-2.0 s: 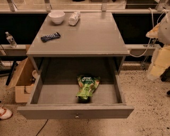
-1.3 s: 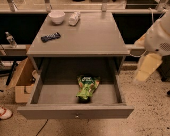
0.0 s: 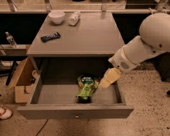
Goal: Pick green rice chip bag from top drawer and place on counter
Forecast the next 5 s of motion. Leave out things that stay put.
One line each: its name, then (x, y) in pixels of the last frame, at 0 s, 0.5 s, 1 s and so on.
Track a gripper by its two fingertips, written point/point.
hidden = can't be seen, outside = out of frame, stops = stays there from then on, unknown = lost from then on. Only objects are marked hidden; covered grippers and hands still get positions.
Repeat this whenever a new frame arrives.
green rice chip bag: (88, 87) (88, 87) (88, 87) (88, 87) (88, 87) (88, 87) (88, 87) (87, 87) (87, 88) (91, 87) (95, 85)
robot gripper with yellow fingers: (100, 88)/(109, 60) (94, 87)/(105, 63) (88, 86)/(102, 69) (83, 87)/(103, 75) (79, 88)/(103, 79) (77, 90)/(101, 81) (76, 91)/(100, 82) (80, 92)/(97, 85) (83, 91)/(96, 86) (89, 89)/(98, 84) (94, 87)/(100, 82)

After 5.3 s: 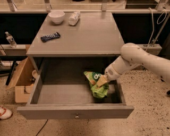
green rice chip bag: (97, 84) (99, 83) (102, 79) (106, 71) (108, 66) (103, 45) (102, 32) (99, 31) (95, 27) (90, 25) (88, 26)
robot gripper with yellow fingers: (98, 85)/(102, 80) (99, 84)/(103, 79) (102, 81)/(106, 75) (107, 73)/(110, 67) (109, 69)/(112, 62) (105, 48)/(108, 41) (105, 35)/(108, 28) (102, 33)/(105, 27) (97, 29)/(101, 23) (92, 27)/(95, 22) (89, 27)/(92, 23)

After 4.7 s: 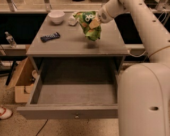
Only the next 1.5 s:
green rice chip bag: (89, 25) (88, 27) (89, 30) (91, 33)
robot gripper with yellow fingers: (90, 27)/(93, 22) (88, 28)/(92, 23) (86, 30)/(93, 24) (85, 32)/(94, 24)

